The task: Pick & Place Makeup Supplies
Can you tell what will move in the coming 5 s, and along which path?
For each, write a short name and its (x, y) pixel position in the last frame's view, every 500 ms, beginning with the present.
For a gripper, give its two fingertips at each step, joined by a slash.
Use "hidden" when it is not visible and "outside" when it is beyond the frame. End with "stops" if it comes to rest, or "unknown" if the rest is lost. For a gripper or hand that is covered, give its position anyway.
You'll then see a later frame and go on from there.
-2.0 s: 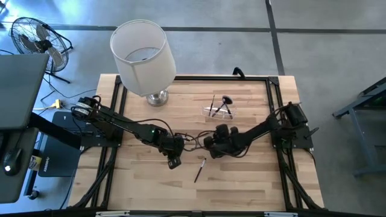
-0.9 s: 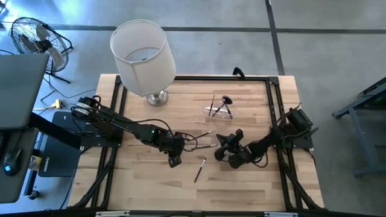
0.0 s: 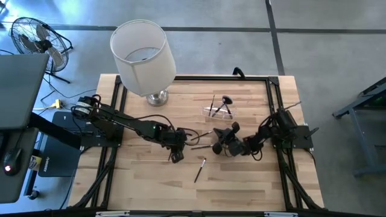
slim black makeup brush: (201, 136) (201, 136) (201, 136) (201, 136) hidden hidden hidden hidden hidden (218, 124) (210, 131)
robot's left gripper: (182, 146)/(183, 150) (182, 147)/(183, 150) (187, 140)/(188, 144) (192, 139)/(194, 145) (194, 141)/(197, 146) (194, 145)/(194, 145) (194, 144)/(195, 144) (202, 137)/(202, 137) (216, 124)/(216, 124) (219, 124)/(219, 125) (210, 133)/(210, 133)
robot's right gripper: (213, 129)/(213, 129) (211, 130)/(211, 130) (209, 132)/(209, 132) (208, 133)/(208, 133) (208, 133)/(208, 133) (206, 134)/(206, 134) (213, 136)/(214, 133) (233, 140)/(234, 138) (234, 138)/(234, 137) (238, 132)/(239, 132) (236, 134)/(236, 133)

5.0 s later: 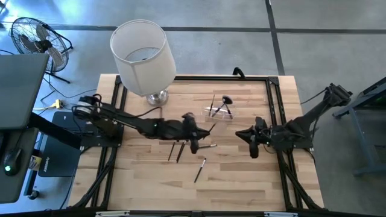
robot's left gripper: (210, 133)/(210, 133) (211, 132)/(211, 133) (212, 133)/(212, 133) (212, 135)/(212, 135) (212, 135)/(212, 135) (211, 135)/(212, 137) (211, 136)/(211, 139) (213, 136)/(213, 139) (219, 137)/(219, 141) (219, 135)/(220, 138) (219, 137)/(219, 137)
robot's right gripper: (236, 134)/(236, 133) (222, 127)/(223, 122) (216, 125)/(216, 120) (213, 125)/(213, 121) (212, 125)/(212, 124) (212, 125)/(212, 125) (212, 128)/(212, 128) (211, 129)/(211, 128) (211, 128)/(211, 128) (211, 131)/(211, 131) (212, 132)/(212, 131)

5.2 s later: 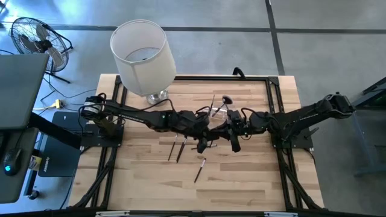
slim black makeup brush: (213, 137) (213, 138) (213, 132) (215, 116) hidden (211, 103) (212, 104) hidden (212, 105) stops
robot's left gripper: (219, 138)/(219, 138) (219, 136)/(219, 137) (219, 128)/(219, 128) (221, 113)/(221, 113) (217, 98)/(217, 98) (216, 101)/(217, 102) (217, 99)/(218, 101) (224, 104)/(225, 106) (217, 132)/(218, 135) (202, 142)/(204, 144) (194, 158)/(194, 158)
robot's right gripper: (212, 132)/(212, 131) (221, 132)/(221, 127) (242, 133)/(242, 128) (239, 139)/(240, 135) (236, 139)/(237, 135) (235, 135)/(236, 131) (235, 135)/(236, 131) (235, 136)/(236, 132) (235, 136)/(236, 132) (235, 135)/(235, 131) (230, 136)/(230, 136)

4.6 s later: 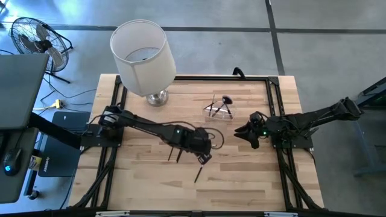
long black makeup brush: (182, 146) (182, 146) (182, 146) (182, 146) (182, 146) (182, 146) (177, 145) (175, 144) (181, 139) (193, 132) (200, 131)
robot's left gripper: (202, 145)/(203, 147) (192, 159)/(192, 159) (178, 149)/(178, 149) (179, 145)/(180, 146) (185, 136)/(187, 139) (186, 133)/(188, 135) (185, 133)/(187, 135) (186, 135)/(186, 135) (191, 127)/(191, 127) (203, 117)/(203, 117) (207, 118)/(207, 118)
robot's right gripper: (234, 135)/(235, 132) (228, 137)/(228, 136) (215, 141)/(215, 141) (217, 143)/(217, 143) (218, 141)/(218, 141) (218, 142)/(218, 142) (218, 142)/(218, 142) (218, 141)/(218, 141) (215, 139)/(216, 138) (200, 138)/(202, 133) (196, 136)/(198, 129)

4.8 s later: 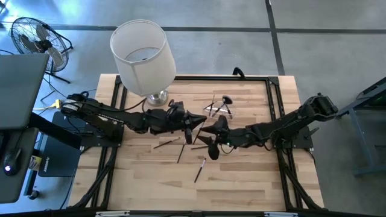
long black makeup brush: (200, 131) (201, 130) (202, 130) (202, 130) (214, 122) (222, 102) (218, 91) (215, 90) (215, 94) (215, 101) (215, 107)
robot's left gripper: (207, 117)/(207, 117) (208, 118)/(208, 118) (208, 122)/(208, 122) (208, 120)/(208, 123) (193, 110)/(194, 114) (186, 112)/(187, 116) (185, 113)/(186, 116) (185, 112)/(186, 116) (185, 112)/(186, 116) (185, 114)/(186, 117) (190, 122)/(191, 125)
robot's right gripper: (198, 136)/(200, 129) (196, 135)/(198, 129) (197, 133)/(197, 132) (197, 132)/(197, 132) (205, 128)/(205, 128) (218, 104)/(219, 104) (215, 100)/(216, 99) (215, 100)/(216, 99) (215, 100)/(216, 99) (227, 102)/(227, 102) (230, 128)/(230, 128)

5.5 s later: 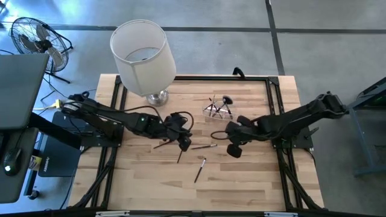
robot's left gripper: (190, 132)/(192, 134) (192, 149)/(194, 151) (197, 156)/(198, 159) (197, 157)/(198, 161) (197, 157)/(199, 161) (198, 155)/(200, 158) (200, 146)/(201, 149) (203, 140)/(205, 144) (205, 144)/(206, 147) (206, 146)/(206, 149) (202, 149)/(203, 152)
robot's right gripper: (228, 138)/(228, 138) (226, 142)/(226, 141) (223, 151)/(223, 146) (222, 147)/(222, 142) (218, 148)/(217, 144) (218, 146)/(218, 145) (217, 145)/(217, 145) (218, 144)/(218, 144) (218, 145)/(218, 145) (218, 148)/(218, 147) (218, 150)/(218, 150)

